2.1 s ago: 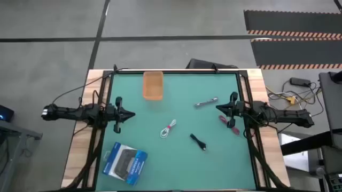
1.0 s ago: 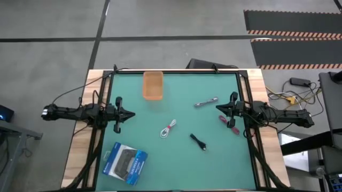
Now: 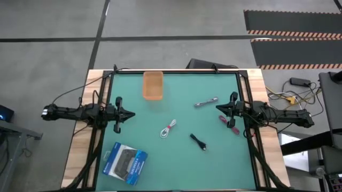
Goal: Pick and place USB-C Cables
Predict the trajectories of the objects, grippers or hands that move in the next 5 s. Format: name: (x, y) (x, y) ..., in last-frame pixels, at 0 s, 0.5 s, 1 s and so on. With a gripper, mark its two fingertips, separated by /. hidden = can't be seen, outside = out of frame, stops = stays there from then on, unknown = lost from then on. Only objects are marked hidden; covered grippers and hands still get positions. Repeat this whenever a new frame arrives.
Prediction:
robot's left gripper: (136, 115)/(136, 115) (136, 115)/(136, 115) (136, 115)/(136, 115) (127, 107)/(127, 107) (124, 104)/(123, 104) (136, 102)/(136, 103) (164, 106)/(164, 106) (184, 112)/(184, 113) (191, 119)/(191, 119) (197, 128)/(197, 128) (197, 135)/(197, 135)
robot's right gripper: (216, 108)/(216, 108) (216, 108)/(216, 108) (216, 108)/(216, 108) (216, 108)/(216, 108) (219, 104)/(219, 104) (224, 100)/(224, 100) stops

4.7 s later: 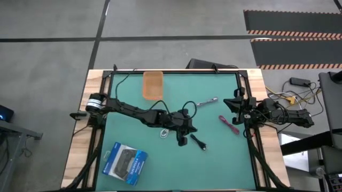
robot's left gripper: (196, 131)/(196, 131) (196, 136)/(196, 136) (195, 139)/(195, 139) (198, 143)/(198, 143) (198, 142)/(198, 143) (199, 139)/(197, 144) (199, 139)/(197, 146) (199, 138)/(197, 145) (198, 137)/(197, 144) stops

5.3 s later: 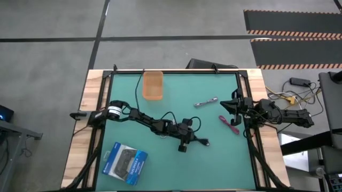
black coiled cable: (200, 141) (201, 139) (201, 131) (188, 112) (172, 104) (159, 96) (155, 92) (153, 90) hidden hidden hidden
robot's left gripper: (196, 138)/(196, 140) (197, 139)/(197, 139) (198, 130)/(198, 130) (183, 109)/(183, 110) (167, 95)/(167, 96) (151, 86)/(152, 86) (147, 84)/(147, 85) (147, 83)/(148, 84) (154, 83)/(154, 83) stops

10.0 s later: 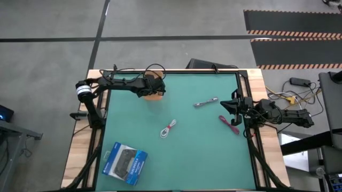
robot's left gripper: (152, 88)/(152, 88) (150, 88)/(154, 88) (151, 86)/(157, 87) (156, 88)/(162, 91) (168, 111)/(172, 116) (175, 130)/(179, 135) (177, 135)/(179, 141) (173, 131)/(175, 136) (171, 128)/(173, 133) (169, 125)/(173, 133) (167, 124)/(171, 131)
robot's right gripper: (221, 103)/(221, 103) (221, 103)/(221, 103) (221, 103)/(221, 103) (223, 101)/(223, 101) (232, 95)/(232, 95) (237, 96)/(237, 96) stops

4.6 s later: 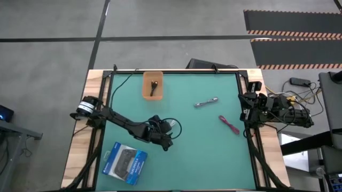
white coiled cable: (168, 129) (168, 129) (168, 129) (168, 129) (168, 129) (168, 128) (169, 127) (172, 122) (171, 108) (163, 89) (156, 81)
robot's left gripper: (168, 125)/(172, 133) (167, 124)/(172, 131) (168, 123)/(172, 129) (170, 123)/(173, 129) (169, 124)/(172, 128) (170, 126)/(171, 127) (172, 126)/(172, 127) (175, 122)/(176, 123) (173, 105)/(174, 106) (165, 86)/(166, 86) (156, 77)/(157, 77)

